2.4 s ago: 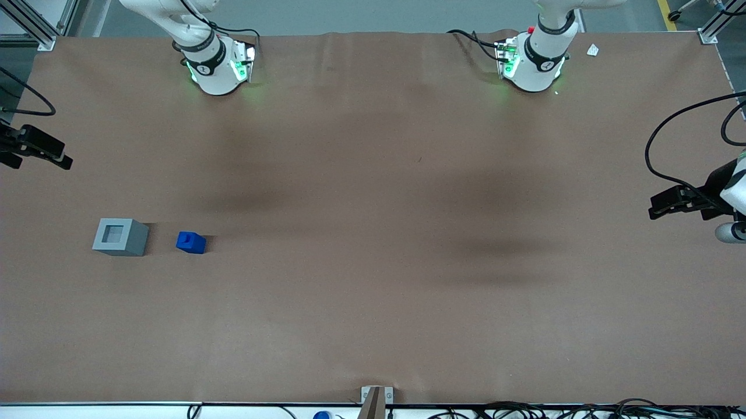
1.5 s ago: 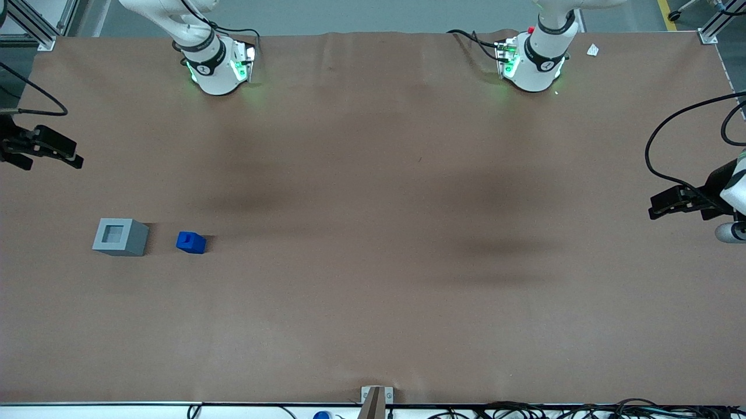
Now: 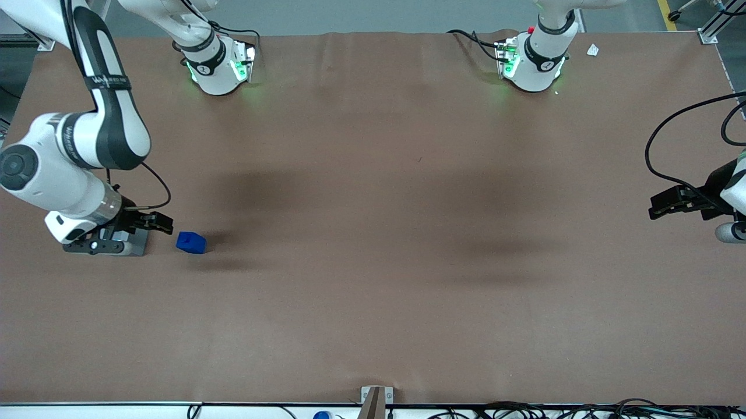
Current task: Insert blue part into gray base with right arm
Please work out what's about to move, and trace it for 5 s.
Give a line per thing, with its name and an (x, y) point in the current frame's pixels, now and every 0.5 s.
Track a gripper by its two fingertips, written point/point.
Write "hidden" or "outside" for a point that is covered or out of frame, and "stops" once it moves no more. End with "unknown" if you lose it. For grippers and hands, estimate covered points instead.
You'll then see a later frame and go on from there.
blue block part: (191, 242) (191, 242) (191, 242) (191, 242) (191, 242) (191, 241) (181, 239) (151, 232) (121, 225) (104, 227) (104, 227)
gripper: (136, 230)/(170, 231) (152, 239)/(184, 240) (168, 240)/(199, 242) (171, 243)/(201, 245) (173, 243)/(198, 245) (179, 244)/(194, 245) (176, 241)/(192, 242) (134, 232)/(151, 233) (104, 226)/(121, 227) (82, 228)/(100, 228) (79, 226)/(97, 227)

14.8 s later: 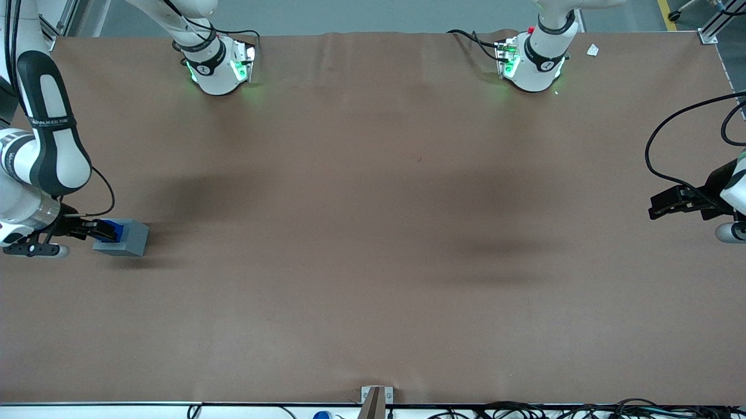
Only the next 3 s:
gripper: (87, 237)/(115, 238) (69, 230)/(102, 230) (62, 221)/(97, 220) (68, 212)/(105, 210) (70, 194)/(110, 191) (55, 158)/(98, 158) (34, 144)/(79, 146)

